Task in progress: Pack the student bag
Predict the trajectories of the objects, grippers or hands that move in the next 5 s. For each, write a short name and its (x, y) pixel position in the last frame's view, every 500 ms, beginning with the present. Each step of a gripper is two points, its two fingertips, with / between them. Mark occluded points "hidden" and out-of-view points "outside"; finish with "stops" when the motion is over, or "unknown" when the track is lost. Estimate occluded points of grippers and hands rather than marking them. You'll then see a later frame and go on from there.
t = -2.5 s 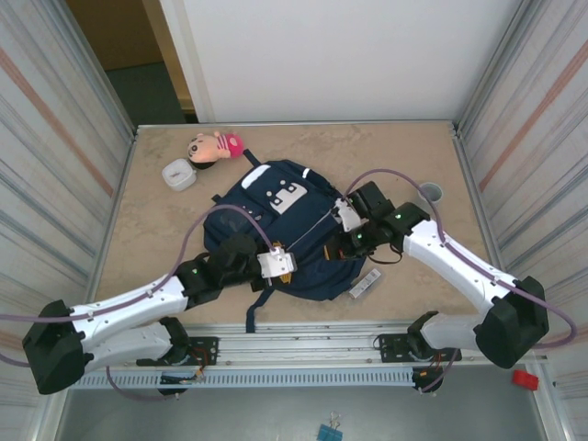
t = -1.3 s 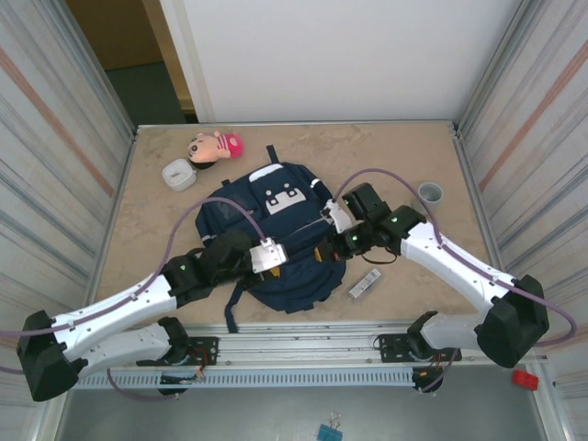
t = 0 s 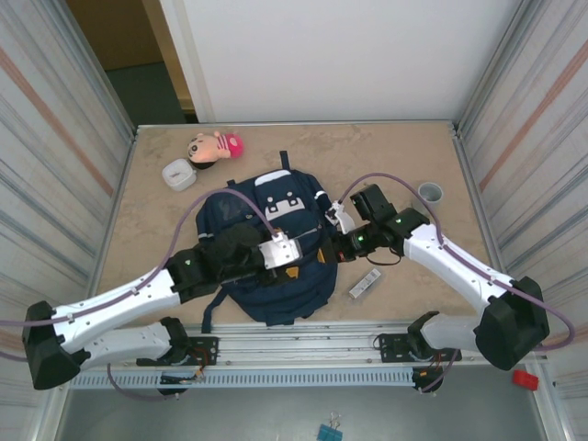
navy blue backpack: (269, 245) (269, 245) (269, 251) (269, 255) (288, 245) (292, 244) (295, 243) (292, 244) (289, 245) (285, 245) (281, 245)
robot's left gripper: (287, 238)/(297, 265) (305, 251)/(307, 257) (296, 263)/(296, 265) (295, 272)/(295, 274) (292, 267)/(293, 276) (280, 244)/(288, 272) (289, 254)/(292, 270) (280, 256)/(281, 257) (281, 249)/(286, 259) (306, 236)/(313, 256) (305, 243)/(305, 245)
robot's right gripper: (320, 256)/(321, 256) (321, 254)/(322, 253) (330, 236)/(331, 236) (328, 225)/(328, 225) (342, 211)/(343, 211) (350, 209)/(364, 212) (347, 245)/(359, 252) (333, 248)/(342, 257) (332, 253)/(332, 254) (322, 255)/(322, 255) (317, 254)/(323, 255)

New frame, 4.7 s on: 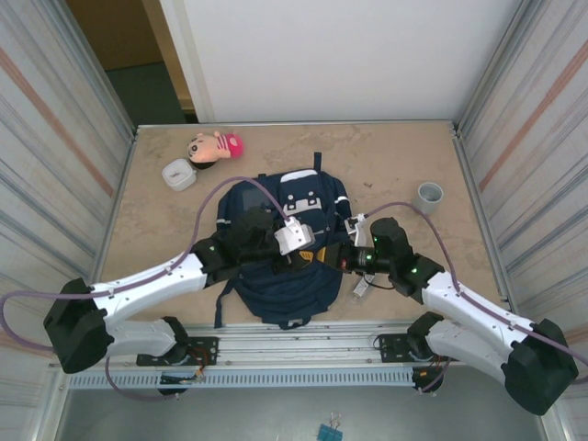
robot's left gripper: (306, 236)/(312, 252) (295, 246)/(295, 247) (293, 250)/(293, 251) (291, 250)/(291, 251) (291, 250)/(291, 251) (289, 249)/(290, 250) stops
robot's right gripper: (319, 254)/(319, 254) (327, 239)/(337, 238) (317, 225)/(325, 223) (311, 237)/(315, 234) (312, 242)/(316, 239) (311, 238)/(314, 236) (310, 241)/(312, 238) (313, 240)/(321, 225) (311, 246)/(316, 229) (312, 237)/(313, 235) (310, 245)/(312, 241)

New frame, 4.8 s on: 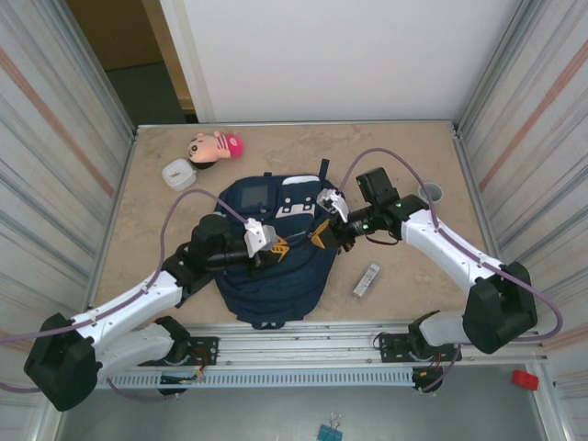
robot's left gripper: (288, 245)/(288, 246) (288, 245)/(288, 246) (287, 242)/(288, 243) (289, 247)/(289, 248) (288, 251)/(288, 252) (288, 253)/(289, 255) (288, 252)/(293, 264) (280, 262)/(295, 268) (287, 275)/(303, 273) (295, 264)/(307, 262) (296, 264)/(297, 263)
robot's right gripper: (313, 239)/(313, 238) (310, 246)/(311, 244) (302, 251)/(303, 250) (312, 242)/(323, 234) (305, 236)/(315, 243) (297, 231)/(306, 241) (306, 237)/(307, 238) (304, 239)/(305, 240) (302, 241)/(303, 242) (299, 243)/(300, 244) (303, 239)/(304, 240)

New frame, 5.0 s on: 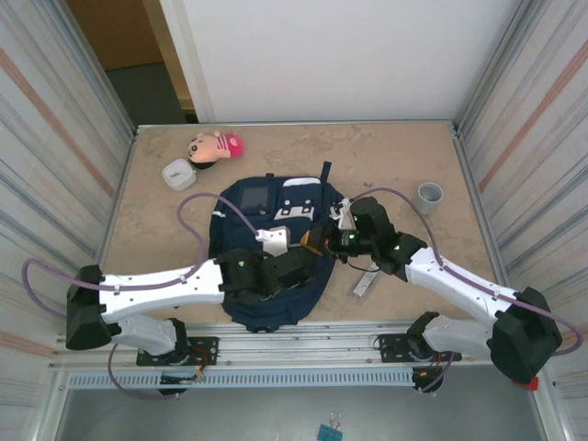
navy blue backpack: (274, 249) (288, 243) (287, 245) (289, 245) (294, 244) stops
robot's left gripper: (295, 264)/(297, 263) (273, 269)/(274, 268) (282, 265)/(283, 265) (272, 268)/(273, 268) (265, 265)/(266, 265) (262, 262)/(263, 261) (262, 263)/(263, 263) (257, 263)/(258, 263) (261, 264)/(261, 264) (258, 261)/(265, 262) (259, 261)/(269, 263)
robot's right gripper: (304, 239)/(305, 240) (327, 221)/(328, 222) (306, 226)/(313, 234) (329, 224)/(330, 226) (338, 208)/(350, 214) (318, 226)/(333, 213) (298, 247)/(307, 223) (295, 251)/(299, 224) (288, 263)/(288, 238) (285, 250)/(285, 248) (286, 252)/(286, 250)

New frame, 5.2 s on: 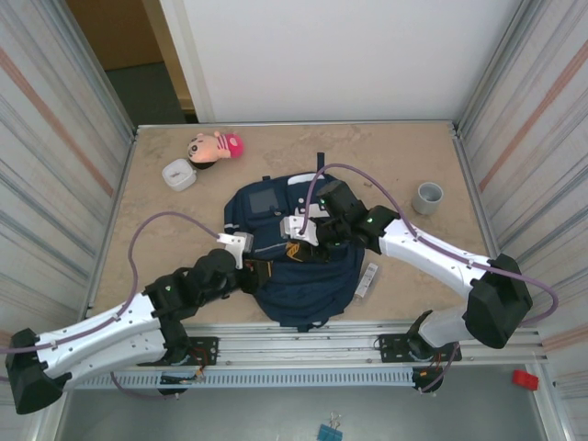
robot's left gripper: (265, 263)/(270, 263) (255, 261)/(256, 261) (260, 265)/(261, 265) (254, 261)/(255, 261) (244, 247)/(244, 247) (242, 235)/(249, 234) (230, 242)/(244, 238) (240, 247)/(253, 241) (254, 252)/(267, 247) (249, 245)/(260, 241) (236, 242)/(256, 235)
robot's right gripper: (288, 251)/(288, 249) (293, 246)/(293, 243) (279, 263)/(278, 243) (279, 251)/(279, 249) (280, 248)/(279, 246) (284, 241)/(284, 239) (283, 230)/(283, 228) (282, 227)/(282, 225) (279, 224)/(279, 223) (279, 212)/(279, 211) (277, 210)/(279, 196)

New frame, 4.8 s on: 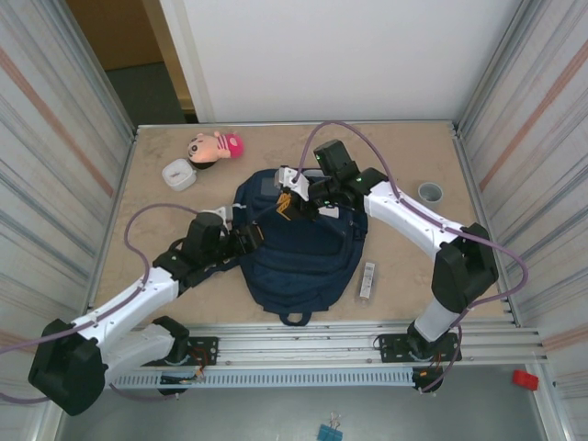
navy blue backpack: (299, 239) (299, 239) (299, 239) (299, 239) (297, 238) (286, 236) stops
clear pencil case with white label: (367, 282) (367, 282) (367, 282) (367, 282) (367, 282) (367, 282) (367, 282) (367, 282) (367, 278) (367, 267) (367, 256)
robot's left gripper: (244, 237)/(259, 232) (219, 237)/(246, 230) (225, 240)/(254, 239) (242, 238)/(268, 238) (247, 256)/(265, 254) (234, 263)/(258, 261) (228, 234)/(256, 242) (242, 230)/(269, 244) (247, 227)/(274, 241) stops
robot's right gripper: (278, 208)/(279, 205) (289, 213)/(298, 192) (362, 223)/(383, 227) (349, 230)/(365, 239) (327, 232)/(340, 239) (312, 223)/(327, 229) (353, 214)/(371, 221) (369, 252)/(391, 261) (363, 276)/(386, 284) (361, 280)/(382, 286) (362, 268)/(377, 272)

